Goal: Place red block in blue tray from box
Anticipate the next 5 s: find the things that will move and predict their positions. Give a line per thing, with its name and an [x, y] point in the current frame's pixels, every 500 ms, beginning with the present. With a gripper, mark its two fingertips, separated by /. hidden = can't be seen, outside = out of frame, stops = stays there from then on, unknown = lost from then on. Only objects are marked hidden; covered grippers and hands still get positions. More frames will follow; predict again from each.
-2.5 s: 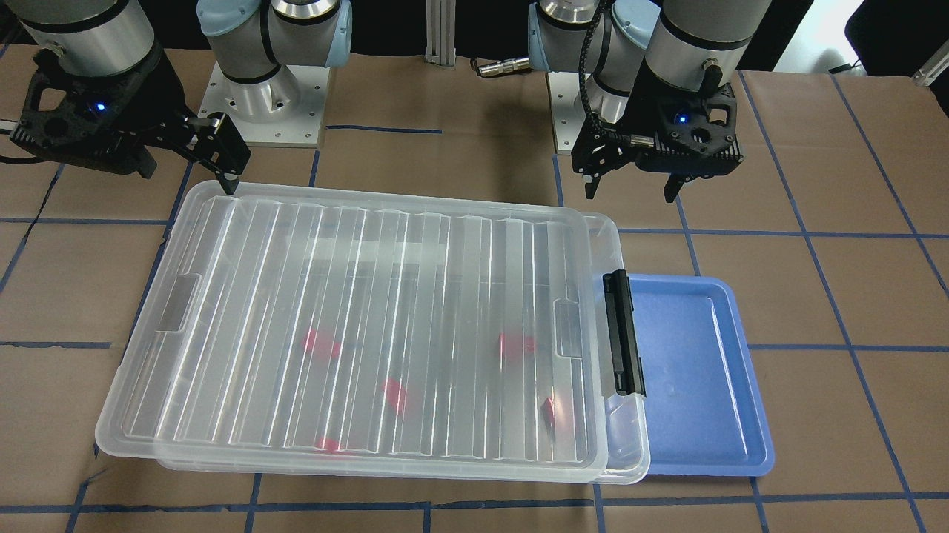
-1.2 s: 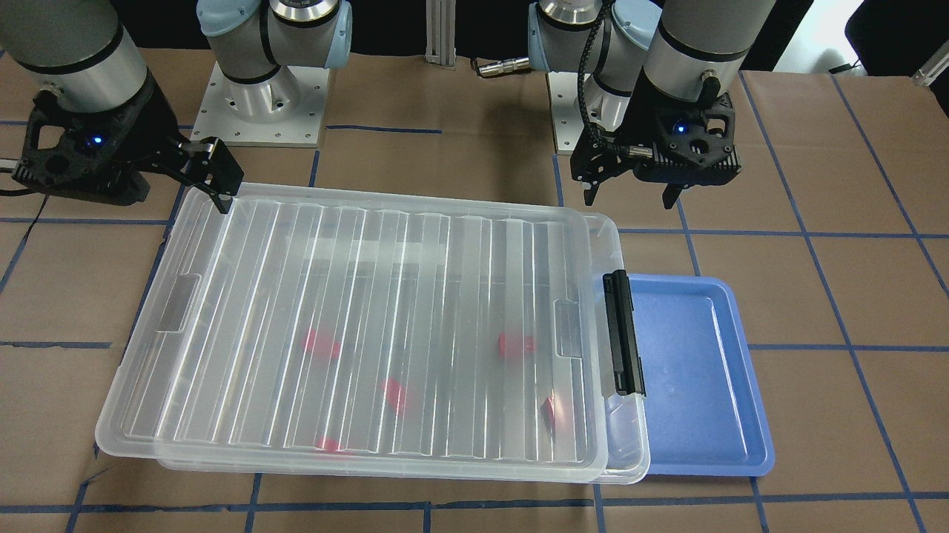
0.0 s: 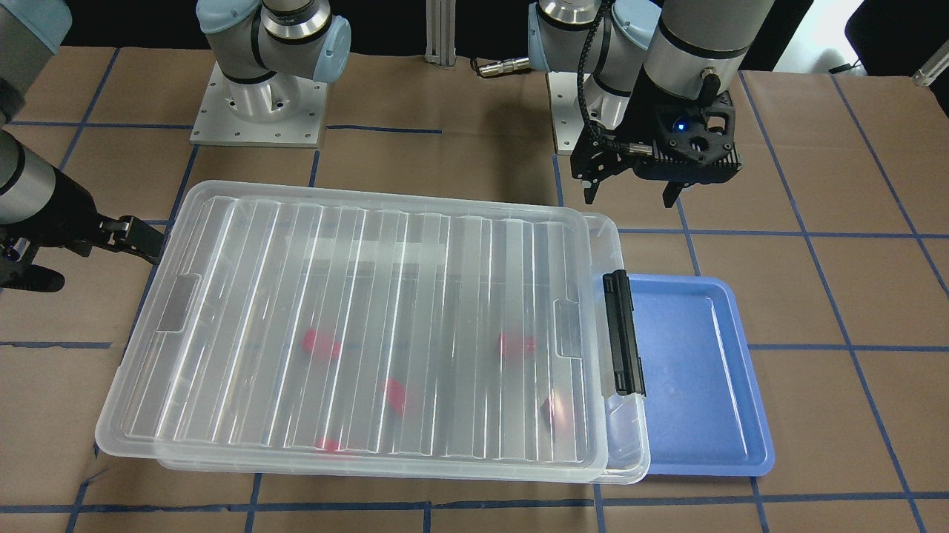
clear ribbed plastic lid: [368, 326] [368, 326] [368, 326] [340, 324] [311, 323] [282, 321] [255, 320] [226, 318] [203, 317] stops
robot's left gripper: [662, 203]/[590, 200] [662, 203]/[590, 200] [662, 203]/[590, 200] [662, 203]/[590, 199] [661, 202]/[589, 199] [658, 208]/[587, 198] [642, 235]/[581, 203] [604, 267]/[573, 213] [564, 308]/[553, 252] [534, 357]/[528, 303] [525, 374]/[519, 323]
robot's right gripper: [159, 257]/[93, 249] [165, 259]/[103, 251] [180, 263]/[120, 258] [174, 271]/[112, 268] [140, 273]/[71, 271] [90, 266]/[16, 259] [60, 258]/outside [23, 249]/outside [0, 245]/outside outside [56, 202]/outside

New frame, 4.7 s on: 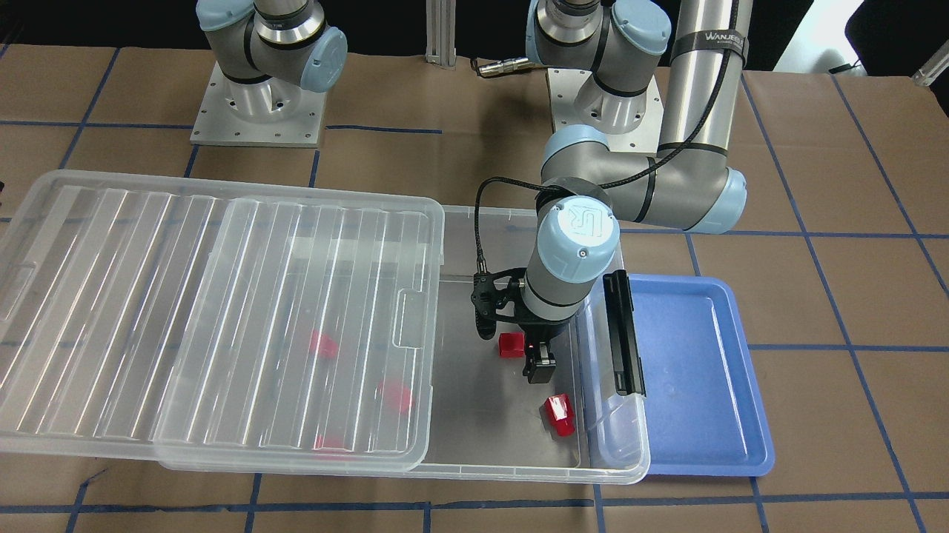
clear ribbed plastic lid: [203, 317] [203, 317] [203, 317] [203, 317] [203, 317] [203, 317] [203, 317] [203, 317] [210, 318] [222, 319] [234, 321]
red block: [516, 345] [518, 344] [520, 344] [522, 343] [585, 337] [650, 330] [693, 333] [679, 360] [673, 372] stops
robot's left gripper: [529, 369]/[523, 317] [522, 377]/[517, 327] [518, 367]/[516, 343] [527, 356]/[525, 335] [591, 314]/[584, 292] [694, 315]/[686, 293] [695, 349]/[691, 328] [680, 377]/[678, 357] [683, 394]/[676, 352] [697, 345]/[681, 288] [685, 270]/[658, 211]
robot's right gripper: outside [114, 201]/[32, 182] [216, 199]/[139, 186] [233, 194]/[158, 182] [234, 194]/[161, 182] [189, 201]/[116, 187] [27, 214]/outside outside outside outside [16, 258]/outside

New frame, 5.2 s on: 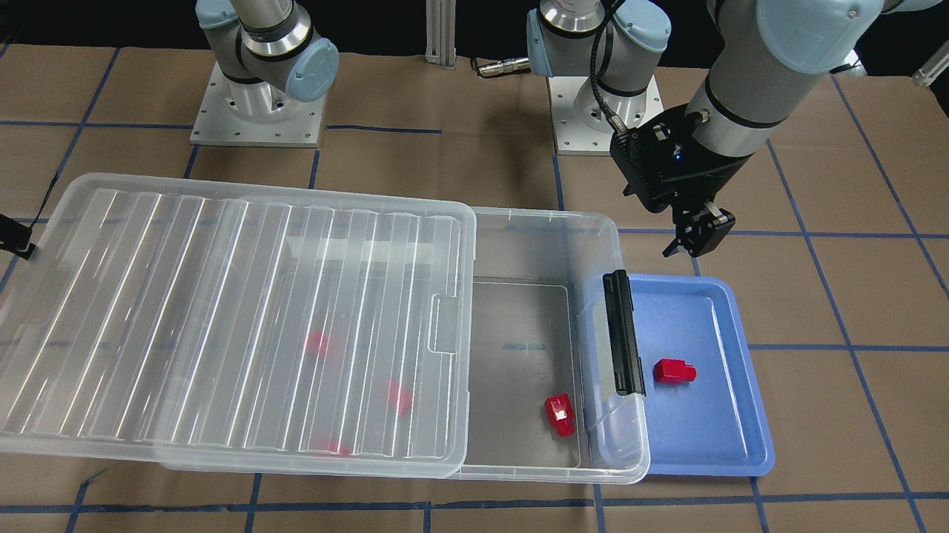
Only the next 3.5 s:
clear ribbed plastic lid: [239, 321] [272, 323] [306, 324] [333, 326] [359, 328] [378, 329] stops
robot's left gripper: [668, 251]/[631, 196] [681, 214]/[614, 183] [684, 196]/[612, 189] [675, 191]/[606, 194] [658, 195]/[587, 196] stops
robot's right gripper: [33, 255]/outside [75, 251]/[14, 251] [105, 256]/[43, 259] [137, 259]/[75, 263] [166, 261]/[102, 265] [122, 250]/[48, 251] [171, 225]/[93, 216] [244, 213]/[167, 200]

